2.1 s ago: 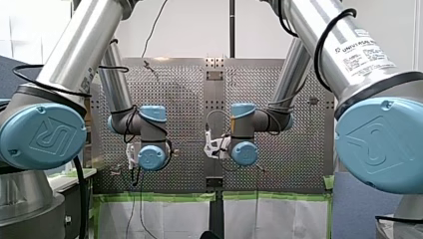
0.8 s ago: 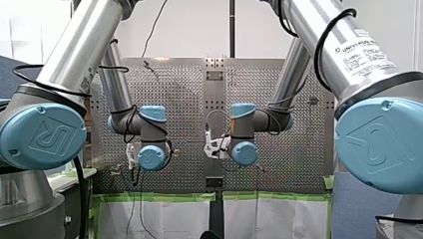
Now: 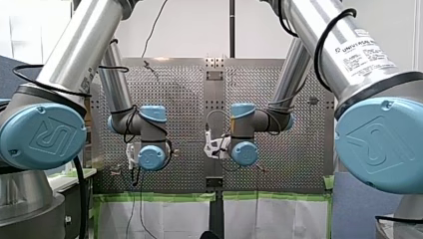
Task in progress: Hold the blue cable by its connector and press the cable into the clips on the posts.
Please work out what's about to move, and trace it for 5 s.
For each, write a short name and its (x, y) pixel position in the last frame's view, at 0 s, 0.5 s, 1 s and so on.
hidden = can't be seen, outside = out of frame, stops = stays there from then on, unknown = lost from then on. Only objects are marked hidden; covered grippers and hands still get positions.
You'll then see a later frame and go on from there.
blue cable: (148, 181) (148, 181) (148, 181) (148, 181) (148, 181) (146, 182) (142, 184) (140, 182) (139, 180) (138, 176) (136, 168)
robot's left gripper: (166, 146) (166, 146) (166, 146) (166, 146) (166, 145) (167, 147) (165, 154) (165, 153) (163, 143) (161, 129) (152, 114)
robot's right gripper: (225, 142) (225, 142) (225, 142) (225, 142) (226, 142) (225, 142) (209, 157) (199, 175) (201, 161) (198, 137) (203, 122)

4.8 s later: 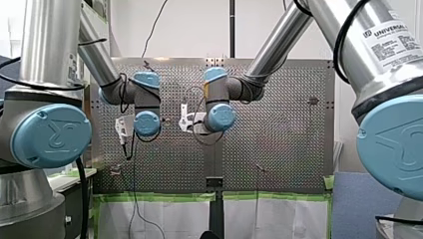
blue cable: (137, 172) (135, 164) (134, 159) (134, 153) (135, 148) (136, 142) (135, 140) (133, 140) (130, 142) (131, 142) (134, 142)
robot's left gripper: (154, 120) (147, 111) (142, 110) (140, 93) (136, 79) (138, 70) (134, 61) (128, 64) (129, 67) (132, 67) (134, 69)
robot's right gripper: (201, 128) (202, 110) (199, 85) (198, 68) (203, 77) (202, 67) (197, 64) (197, 62) (199, 62) (199, 62) (204, 64)

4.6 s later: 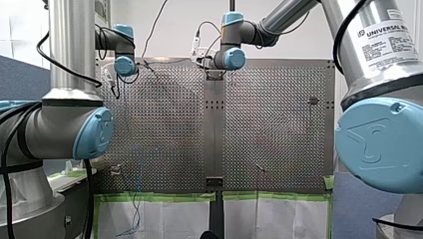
blue cable: (131, 142) (135, 142) (139, 143) (141, 142) (143, 141) (145, 142) (145, 142) (144, 142) stops
robot's left gripper: (133, 67) (135, 69) (137, 71) (136, 71) (135, 72) (131, 70) (129, 68) (130, 69) (130, 70) (129, 72) (127, 73)
robot's right gripper: (200, 62) (205, 65) (208, 68) (210, 62) (204, 61) (208, 64) (209, 66) (210, 67) (210, 68) (209, 68) (206, 59)

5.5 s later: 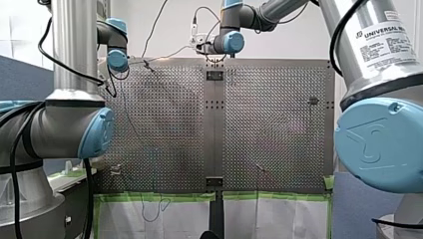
blue cable: (141, 137) (138, 133) (143, 136) (147, 138) (154, 142) (163, 146) (173, 151) (168, 152) (174, 152) (176, 152) (170, 152)
robot's left gripper: (121, 65) (119, 66) (120, 66) (118, 67) (116, 68) (122, 74) (127, 70) (129, 69) (130, 64) (138, 61) (138, 61)
robot's right gripper: (199, 47) (194, 41) (189, 50) (174, 43) (158, 38) (180, 34) (189, 55) (193, 58) (196, 56) stops

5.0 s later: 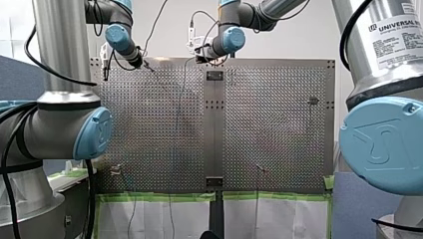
robot's left gripper: (138, 61) (139, 62) (147, 61) (160, 63) (169, 67) (173, 72) (176, 72) (182, 75) (185, 70) (182, 69) (178, 72)

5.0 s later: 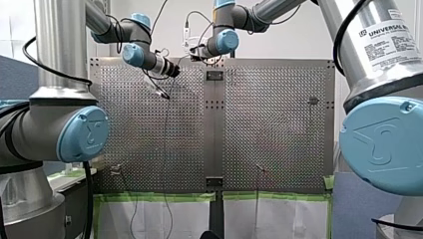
blue cable: (163, 149) (157, 148) (148, 147) (138, 145) (128, 144) (126, 147) (124, 145) (122, 145) (123, 146) stops
robot's left gripper: (178, 72) (169, 77) (154, 67) (141, 68) (131, 65) (129, 66) (127, 64) (127, 65) (128, 67) (130, 69) (133, 72)
robot's right gripper: (193, 55) (193, 56) (191, 64) (187, 61) (185, 56) (180, 59) (181, 56) (181, 56) (182, 57) (185, 59) (187, 61)

